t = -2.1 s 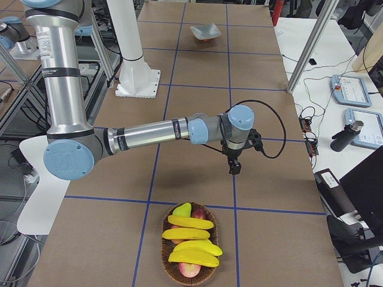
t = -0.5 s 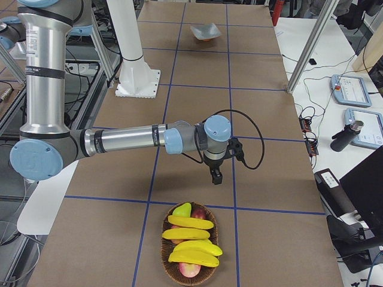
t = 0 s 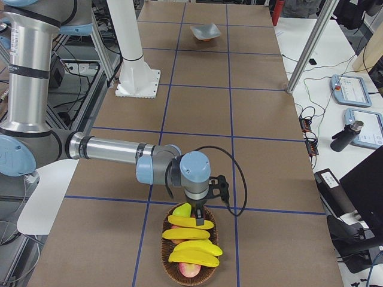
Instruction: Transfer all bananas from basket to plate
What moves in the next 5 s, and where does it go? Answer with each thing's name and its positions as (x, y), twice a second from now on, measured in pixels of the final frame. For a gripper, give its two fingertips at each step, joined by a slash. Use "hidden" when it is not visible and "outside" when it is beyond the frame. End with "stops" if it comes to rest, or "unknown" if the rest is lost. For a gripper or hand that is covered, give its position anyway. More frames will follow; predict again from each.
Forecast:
yellow banana: (194, 258) (194, 258) (194, 258) (194, 258) (194, 258) (194, 258) (194, 258) (194, 258) (197, 255) (201, 251) (218, 236)
robot's right gripper: (197, 197)/(200, 219) (194, 228)/(195, 254) (193, 233)/(192, 258) (189, 242)/(187, 269) (187, 245)/(185, 271) (186, 246)/(183, 272) (184, 248)/(182, 271) (184, 250)/(181, 270) (185, 253)/(183, 265) (193, 246)/(193, 257) (201, 238)/(200, 249)

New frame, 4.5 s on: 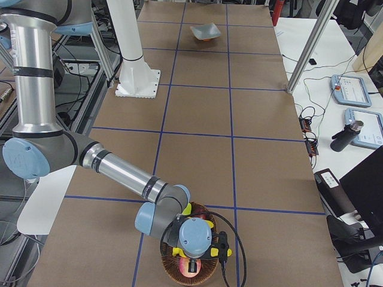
yellow banana: (202, 251) (219, 236) (237, 220) (243, 177) (246, 128) (244, 88) (233, 69) (229, 62) (228, 58) (228, 56) (228, 54)
robot's left gripper: outside/(211, 2) outside/(211, 2) outside/(214, 2) (224, 4)/(224, 7) (232, 22)/(233, 24) (233, 39)/(234, 39) (233, 45)/(234, 44) (231, 48)/(231, 45) (227, 55)/(228, 51) (226, 57)/(227, 53) (227, 57)/(227, 55)
robot's right gripper: (194, 246)/(193, 257) (201, 237)/(201, 249) (221, 218)/(222, 229) (241, 168)/(241, 177) (248, 116)/(247, 123) (233, 82)/(232, 88) (221, 66)/(220, 72) (216, 59)/(215, 65) (215, 54)/(215, 61) stops

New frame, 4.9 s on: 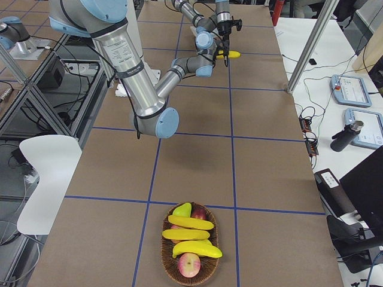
yellow banana: (228, 54) (225, 53) (222, 50) (220, 36) (216, 29) (212, 31) (207, 32) stops
robot's left gripper: (227, 57)/(227, 55) (226, 58)/(227, 56) (222, 52)/(223, 51) (222, 35)/(223, 35) (217, 27)/(218, 28) (213, 25)/(213, 26) (212, 24)/(213, 25) (212, 23)/(214, 25) (214, 23)/(217, 25) stops
robot's right gripper: (216, 52)/(215, 59) (218, 48)/(217, 59) (217, 55)/(216, 71) (224, 67)/(222, 83) (227, 73)/(225, 89) (229, 76)/(226, 92) (229, 80)/(226, 96) (234, 91)/(230, 107) (236, 133)/(233, 150) (227, 183)/(224, 204) (198, 206)/(195, 228)

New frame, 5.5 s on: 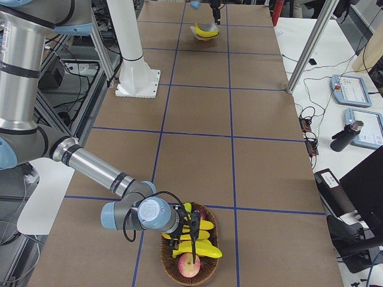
yellow banana: (186, 234) (186, 234) (186, 234) (186, 235) (187, 236) (187, 236) (191, 230) (197, 222) (201, 213) (209, 199) (228, 164)
robot's right gripper: (183, 217)/(180, 240) (178, 224)/(175, 248) (177, 226)/(174, 248) (177, 229)/(174, 246) (177, 229)/(174, 246) (177, 230)/(175, 244) (182, 225)/(180, 236) (185, 221)/(184, 232) (188, 218)/(187, 229) (195, 199)/(195, 210) (211, 176)/(210, 187)

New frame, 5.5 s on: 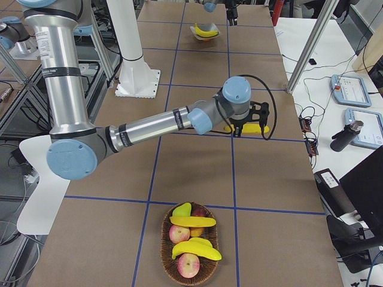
yellow banana: (247, 129) (238, 98) (231, 69) (225, 59) (225, 57) (226, 54) (225, 54) (224, 54) (221, 52) (219, 45) (219, 33)
robot's left gripper: (231, 26)/(234, 26) (236, 31)/(241, 29) (233, 39)/(238, 36) (226, 47)/(231, 44) (220, 54)/(226, 50) (221, 56)/(226, 52) (221, 57)/(226, 53) (221, 59)/(223, 57) (220, 58)/(223, 56) (217, 50)/(218, 49) (219, 33)/(219, 33)
robot's right gripper: (240, 126)/(238, 135) (238, 84)/(236, 91) (223, 66)/(222, 72) (215, 57)/(214, 63) (215, 55)/(214, 61) (215, 52)/(214, 58) (215, 51)/(214, 57) (215, 48)/(213, 59) (213, 48)/(211, 63) (217, 58)/(214, 73) (219, 63)/(216, 77)

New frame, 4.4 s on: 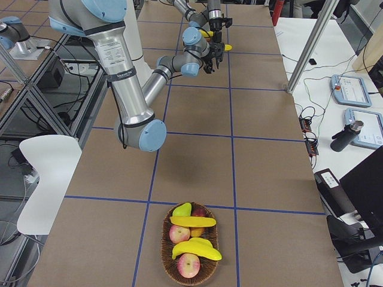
yellow banana: (220, 48) (219, 36) (219, 24) (215, 21) (212, 21) (211, 22) (210, 25) (209, 29) stops
robot's left gripper: (217, 52)/(218, 51) (219, 36)/(219, 35) (217, 26)/(217, 27) (214, 24)/(214, 25) (211, 24)/(212, 25) (210, 24)/(211, 26) (209, 27)/(209, 28) (208, 28)/(209, 29) (208, 26)/(209, 29) (209, 25)/(210, 27) (214, 25)/(216, 27)
robot's right gripper: (216, 56)/(213, 71) (218, 62)/(215, 77) (219, 65)/(216, 80) (219, 70)/(215, 84) (220, 71)/(217, 85) (220, 72)/(217, 86) (220, 72)/(216, 86) (220, 72)/(216, 86) (220, 72)/(217, 86) (222, 80)/(218, 94) (222, 111)/(220, 127)

